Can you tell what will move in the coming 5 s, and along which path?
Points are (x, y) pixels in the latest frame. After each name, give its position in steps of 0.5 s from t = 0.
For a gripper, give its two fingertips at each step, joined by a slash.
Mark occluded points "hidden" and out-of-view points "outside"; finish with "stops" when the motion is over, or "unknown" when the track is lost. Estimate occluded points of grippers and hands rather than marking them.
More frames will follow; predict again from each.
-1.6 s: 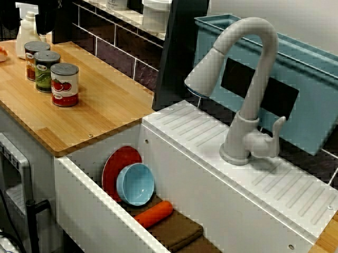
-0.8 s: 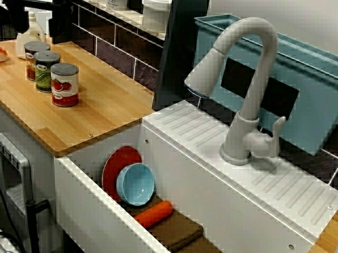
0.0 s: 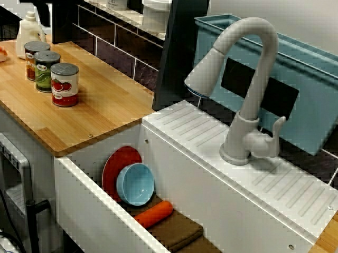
green-labelled can: (48, 72) (48, 72) (48, 72) (42, 73) (36, 74) (29, 74) (22, 75) stops
black robot gripper: (45, 26)/(55, 27) (53, 36)/(61, 37) (61, 46)/(67, 47) (57, 60)/(63, 61) (45, 61)/(50, 61) (31, 57)/(36, 58) (16, 54)/(22, 55) (11, 51)/(14, 51) (5, 48)/(6, 48) (0, 46)/(0, 47) (0, 52)/(0, 53)

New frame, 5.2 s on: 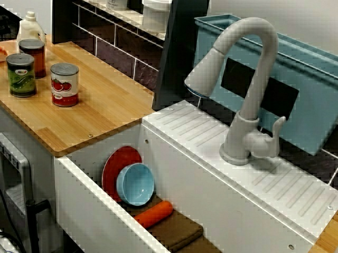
orange-labelled can: (33, 59) (33, 59) (35, 59) (44, 58) (59, 55) (67, 54) (68, 53) (68, 56) (77, 62) (86, 67) (84, 66)
black robot gripper: (0, 55)/(0, 55) (0, 64)/(0, 64) (0, 67)/(2, 68) (6, 67)/(10, 68) (23, 65)/(28, 66) (31, 65)/(36, 66) (32, 67)/(37, 67) (19, 74)/(24, 75) (7, 73)/(13, 74) (2, 69)/(6, 70) (0, 66)/(1, 66)

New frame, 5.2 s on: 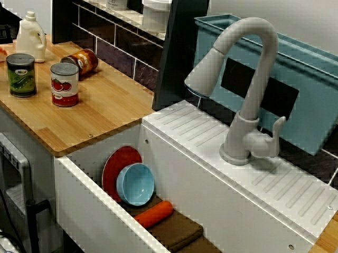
orange-labelled can: (80, 63) (72, 60) (77, 62) (85, 66) (84, 66) (75, 62) (78, 63) (85, 66) stops
red and white tomato can: (65, 85) (65, 85) (65, 85) (65, 85) (65, 85) (65, 85) (65, 85) (65, 85) (69, 85) (73, 86) (78, 86)
black robot gripper: (0, 65)/(0, 65) (0, 71)/(0, 71) (0, 74)/(0, 74) outside outside outside outside (6, 89)/(11, 89) (16, 87)/(21, 88) (28, 85)/(33, 86) (40, 83)/(46, 84)

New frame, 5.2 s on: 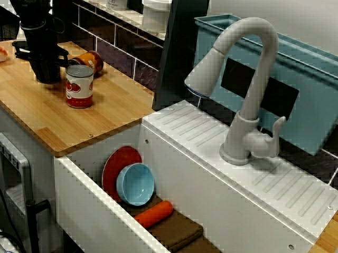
red and white tomato can: (80, 86) (80, 86) (80, 86) (80, 86) (80, 86) (80, 86) (80, 86) (91, 95) (95, 98) stops
black robot gripper: (45, 83)/(51, 83) (42, 78)/(48, 78) (43, 75)/(48, 76) (44, 73)/(49, 74) (42, 73)/(48, 74) (38, 74)/(43, 74) (42, 78)/(47, 79) (50, 105)/(55, 105) (51, 105)/(56, 105) (49, 97)/(55, 98) (48, 89)/(53, 90)

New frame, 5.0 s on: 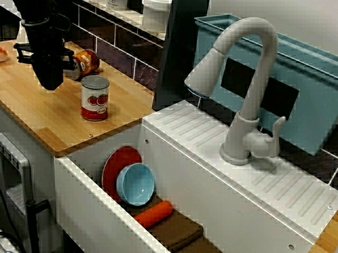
red and white tomato can: (95, 98) (95, 98) (89, 103) (77, 114) hidden hidden hidden hidden hidden hidden hidden
black robot gripper: (48, 89)/(53, 90) (64, 81)/(69, 81) (68, 94)/(74, 95) (57, 127)/(63, 128) (48, 131)/(54, 132) (46, 96)/(52, 97) (44, 61)/(50, 62) (41, 55)/(54, 56) (39, 48)/(59, 51) (38, 45)/(61, 49) (38, 45)/(61, 49)

